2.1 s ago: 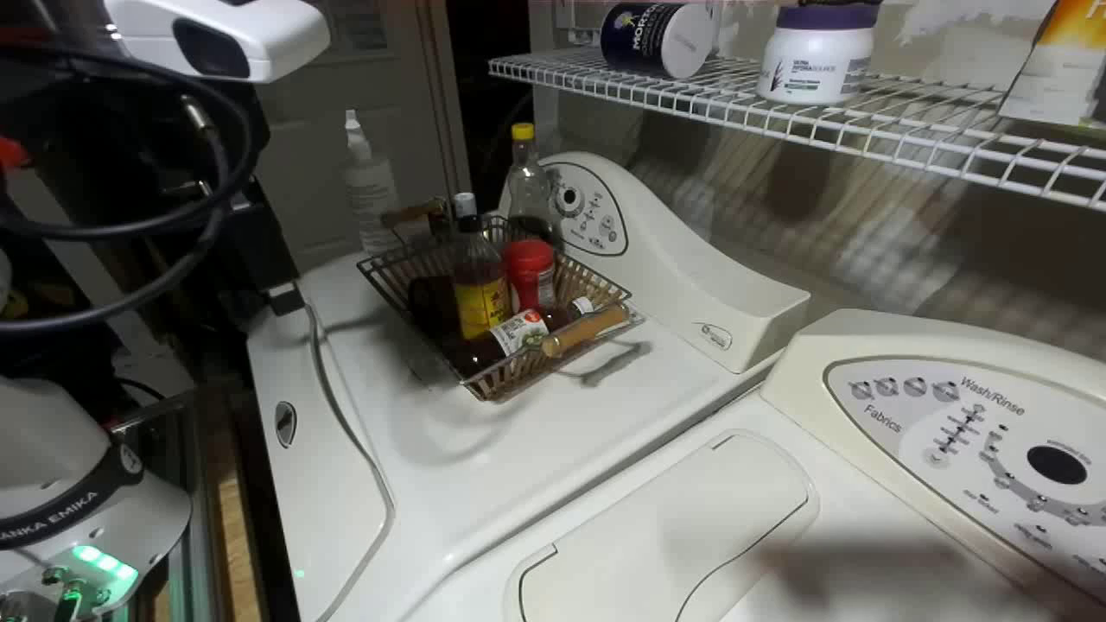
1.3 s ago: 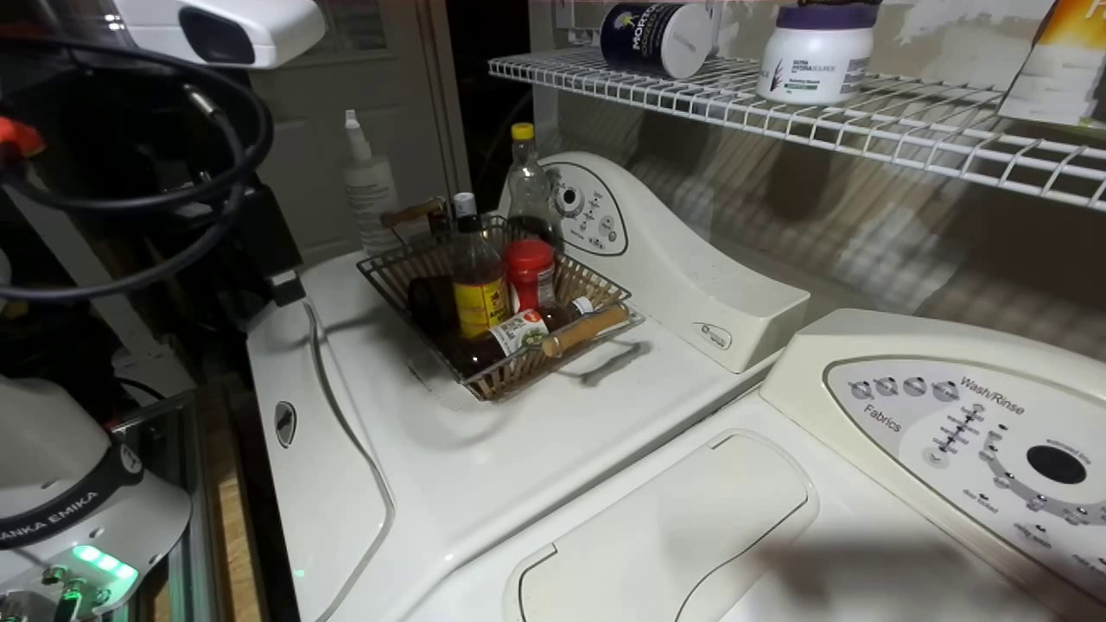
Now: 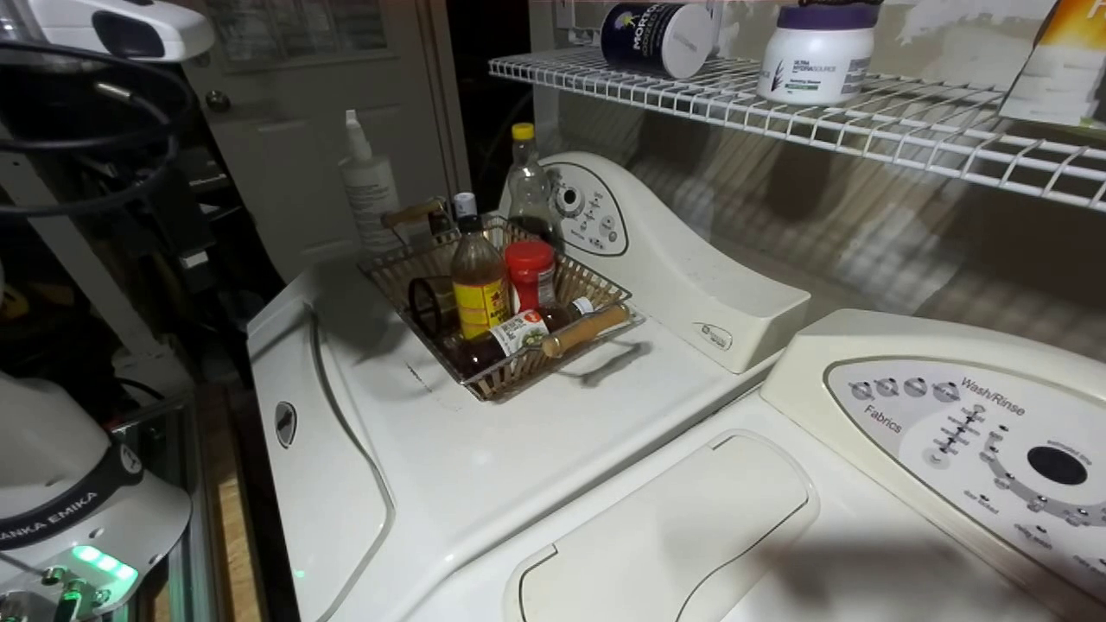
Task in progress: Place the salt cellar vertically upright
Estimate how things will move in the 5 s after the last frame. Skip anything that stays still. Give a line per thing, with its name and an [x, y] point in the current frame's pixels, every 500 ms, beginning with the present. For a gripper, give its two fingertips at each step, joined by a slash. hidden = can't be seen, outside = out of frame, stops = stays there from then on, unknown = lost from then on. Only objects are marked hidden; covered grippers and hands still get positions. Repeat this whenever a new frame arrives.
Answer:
gripper: [200, 288]/[148, 258] [271, 225]/[210, 218] [366, 141]/[310, 159] [447, 64]/[395, 95] [458, 51]/[407, 84] [469, 32]/[419, 71] outside/[475, 45] outside/[534, 19] outside/[574, 29] outside/[596, 41] [657, 3]/[613, 50]

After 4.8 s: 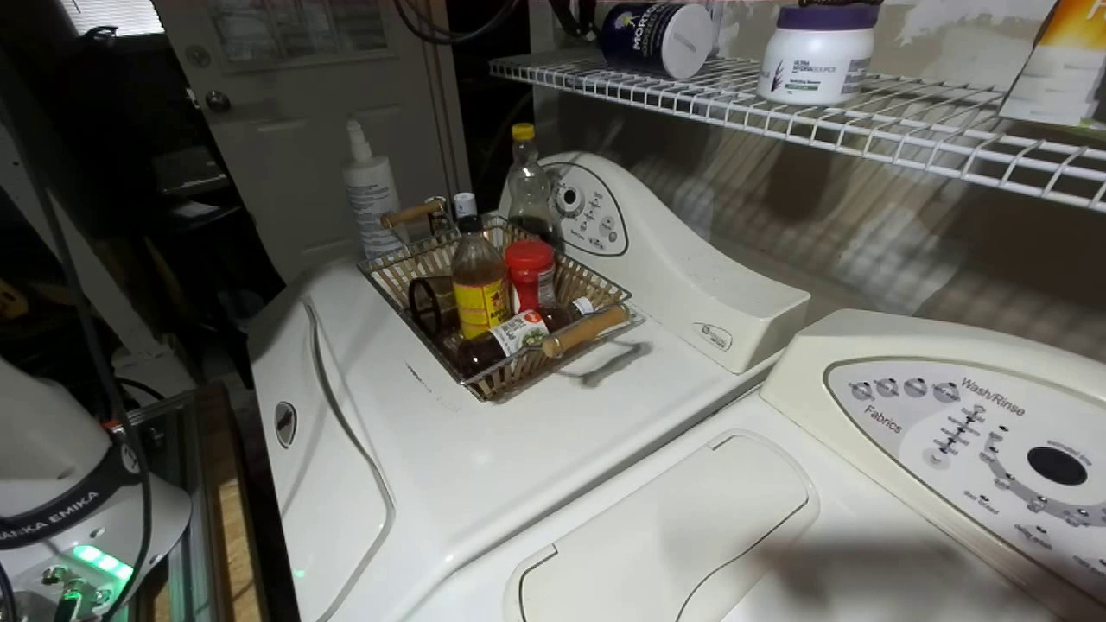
dark blue salt canister: [658, 38] [660, 38] [664, 38] [668, 38] [671, 35] [675, 19] [678, 5] [668, 4] [660, 6] [654, 16] [648, 25]
gripper: outside/[607, 45] [661, 6]/[624, 46] [668, 6]/[624, 52] [678, 15]/[633, 61] [683, 15]/[640, 57] outside/[644, 26] outside outside outside outside [684, 3]/[631, 3]

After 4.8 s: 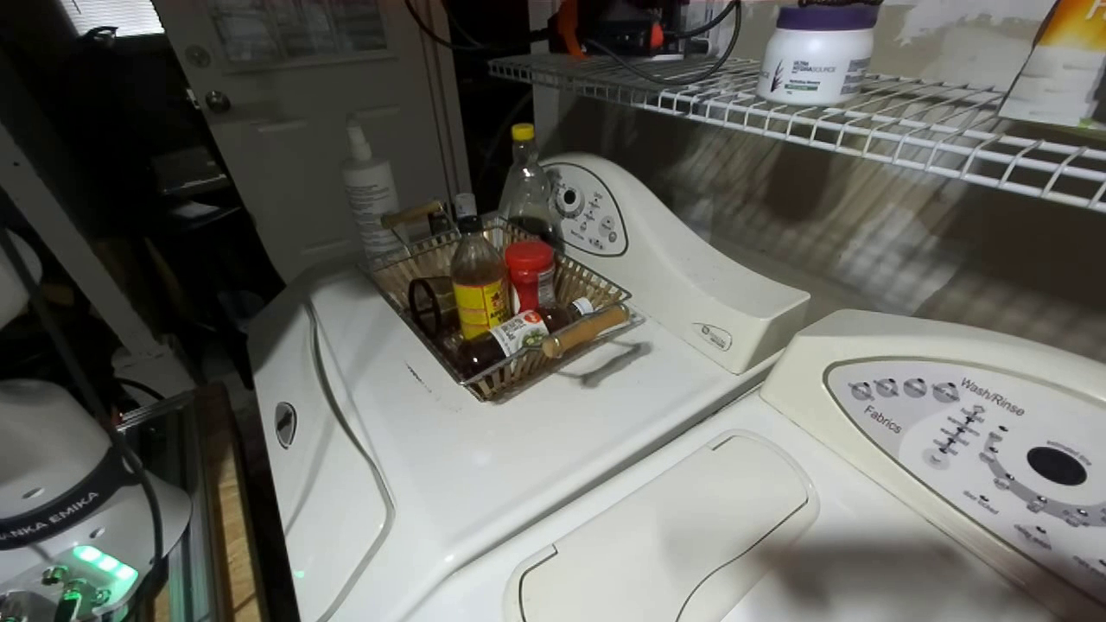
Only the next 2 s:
gripper: outside [682, 9]/[625, 9] outside outside outside

